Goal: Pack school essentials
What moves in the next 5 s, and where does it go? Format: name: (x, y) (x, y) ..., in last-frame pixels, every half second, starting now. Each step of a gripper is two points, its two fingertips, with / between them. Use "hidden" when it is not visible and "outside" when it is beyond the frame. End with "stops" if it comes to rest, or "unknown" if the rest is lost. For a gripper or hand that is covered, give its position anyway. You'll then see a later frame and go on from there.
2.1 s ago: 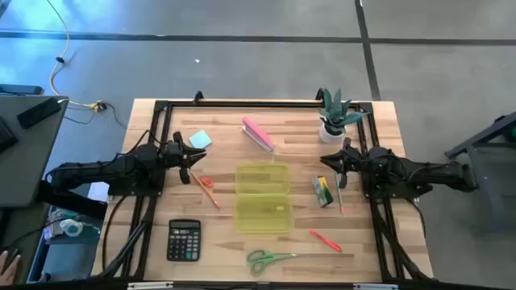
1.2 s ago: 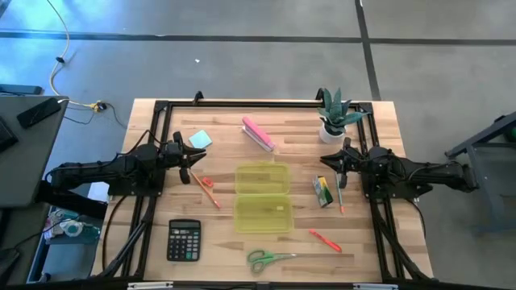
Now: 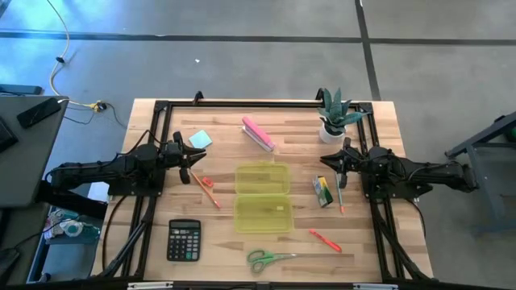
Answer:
robot's left gripper: (206, 151)/(206, 154) (206, 151)/(206, 154) (206, 151)/(206, 154) (205, 148)/(205, 151) (195, 138)/(196, 141) (204, 155)/(203, 158) (207, 162)/(207, 164) (206, 158)/(206, 161) (205, 154)/(205, 157) stops
robot's right gripper: (320, 160)/(320, 158) (320, 160)/(320, 158) (320, 160)/(320, 158) (320, 160)/(320, 158) (320, 160)/(320, 158) (320, 160)/(320, 158) (320, 157)/(320, 156) (327, 147)/(327, 145) (331, 145)/(330, 144) (335, 167)/(335, 166) (340, 187)/(341, 186)

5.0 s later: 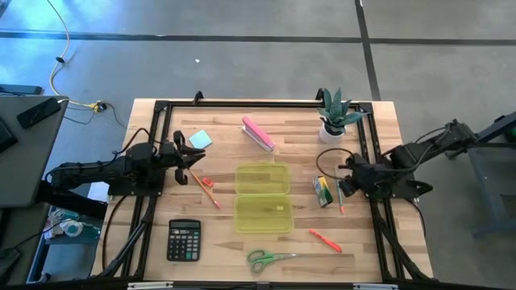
teal pencil: (339, 191) (339, 191) (339, 191) (339, 191) (339, 191) (339, 190) (341, 184) (342, 179) (331, 164) (297, 160) (269, 186)
robot's right gripper: (340, 187)/(341, 186) (347, 194)/(349, 193) (346, 207)/(351, 204) (342, 211)/(350, 206) (339, 211)/(348, 207) (340, 211)/(345, 209) (342, 210)/(343, 210) (346, 202)/(346, 202) (340, 179)/(340, 179) (304, 175)/(304, 175) (284, 203)/(284, 202)

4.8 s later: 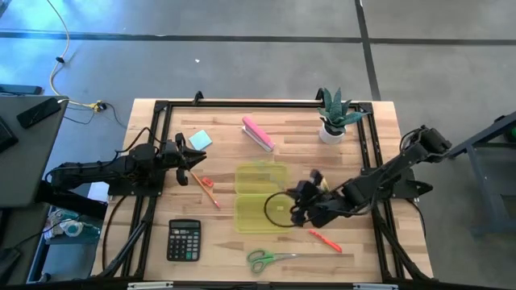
teal pencil: (273, 180) (264, 195) (262, 201) (265, 206) stops
robot's left gripper: (206, 154)/(206, 157) (206, 154)/(206, 157) (206, 155)/(207, 157) (206, 155)/(207, 158) (206, 155)/(207, 158) (206, 155)/(207, 158) (205, 153)/(205, 156) (202, 151)/(201, 161) (216, 163)/(215, 174) (217, 189)/(213, 199) (215, 192)/(211, 202)
robot's right gripper: (285, 194)/(285, 193) (283, 212)/(283, 212) (282, 215)/(282, 215) (286, 221)/(286, 221) (286, 222)/(286, 220) (285, 223)/(286, 217) (272, 208)/(273, 202) (274, 188)/(276, 181) (295, 175)/(298, 169) (303, 173)/(306, 167) (310, 159)/(314, 153)

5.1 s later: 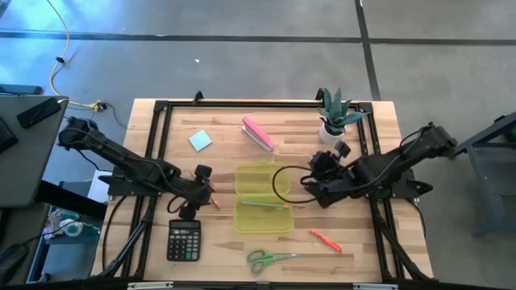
orange pencil: (205, 190) (205, 190) (205, 190) hidden hidden hidden hidden hidden hidden hidden (252, 207)
robot's left gripper: (215, 193)/(211, 203) (217, 198)/(213, 207) (219, 199)/(215, 208) (220, 201)/(217, 207) (220, 204)/(220, 206) (221, 204)/(220, 205) (221, 200)/(221, 202) (239, 203)/(239, 204) (253, 224)/(253, 225) (268, 222)/(267, 224) (268, 229)/(267, 231)

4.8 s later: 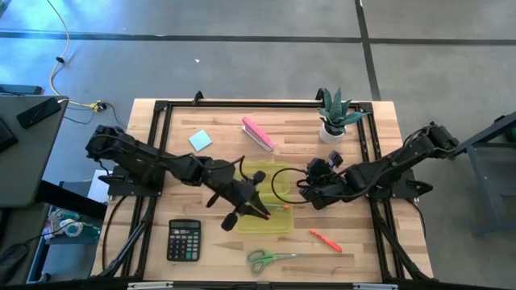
orange pencil: (252, 207) hidden hidden hidden (263, 209) stops
robot's left gripper: (270, 218)/(269, 219) (267, 241)/(266, 243) (270, 224)/(269, 226) (272, 218)/(271, 220) (273, 209)/(271, 216) (267, 191)/(265, 199) (236, 174)/(234, 183) (224, 176)/(224, 184) stops
robot's right gripper: (303, 169)/(307, 164) (302, 168)/(306, 163) (299, 166)/(304, 162) (299, 167)/(303, 163) (299, 168)/(303, 163) (300, 175)/(303, 171) (304, 197)/(307, 192) (320, 212)/(323, 206) (330, 235)/(336, 227) (328, 248)/(333, 239) (330, 243)/(332, 240)

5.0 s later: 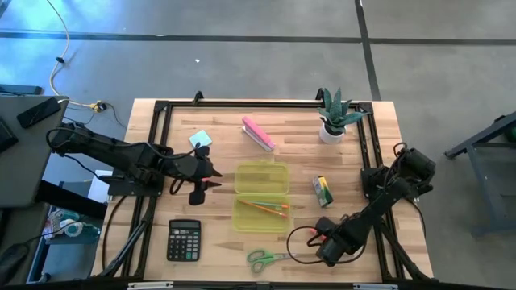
red-orange pen: (326, 241) (327, 238) (305, 229) (281, 212) (269, 207) (267, 209) stops
robot's left gripper: (222, 177)/(221, 184) (211, 172)/(212, 179) (206, 165)/(207, 172) (201, 163)/(204, 169) (200, 165)/(202, 171) (200, 164)/(202, 171) (200, 163)/(202, 170) (201, 163)/(201, 174) (203, 172)/(201, 182) (207, 178)/(204, 188) (209, 177)/(206, 186)
robot's right gripper: (330, 243)/(332, 240) (327, 241)/(328, 239) (304, 233)/(304, 232) (275, 206)/(276, 205) (270, 209)/(270, 208) (271, 215)/(271, 212) (269, 214)/(270, 206) (276, 189)/(279, 181) (299, 173)/(304, 166) (313, 169)/(317, 162) (312, 174)/(317, 167)

